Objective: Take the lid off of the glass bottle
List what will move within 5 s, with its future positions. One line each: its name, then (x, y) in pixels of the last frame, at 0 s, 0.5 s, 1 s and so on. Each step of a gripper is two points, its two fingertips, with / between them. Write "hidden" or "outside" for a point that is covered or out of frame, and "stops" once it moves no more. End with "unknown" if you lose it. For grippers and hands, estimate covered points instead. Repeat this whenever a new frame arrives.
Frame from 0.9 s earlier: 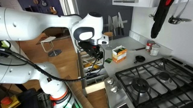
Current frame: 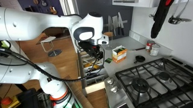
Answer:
round cork lid: (108, 34) (108, 34) (108, 34) (108, 34) (108, 34) (108, 34) (108, 34) (108, 34) (108, 34) (108, 33) (108, 27)
gripper: (99, 60)/(92, 54) (99, 56)/(93, 50) (100, 43)/(97, 37) (102, 41)/(98, 35) (102, 39)/(100, 32) (103, 37)/(103, 30) (107, 36)/(107, 30) (110, 36)/(110, 31) (110, 35)/(110, 32) (111, 34)/(111, 31) (112, 27)/(112, 24)

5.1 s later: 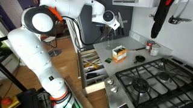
round cork lid: (108, 25) hidden hidden hidden hidden hidden (107, 54) stops
gripper: (112, 26)/(112, 23) (108, 30)/(108, 27) (106, 33)/(106, 29) (106, 36)/(106, 32) (108, 50)/(109, 47) (108, 53)/(109, 50) (109, 53)/(109, 49) (110, 56)/(110, 49) (111, 53)/(110, 46) (109, 51)/(106, 44) (106, 45)/(103, 39)

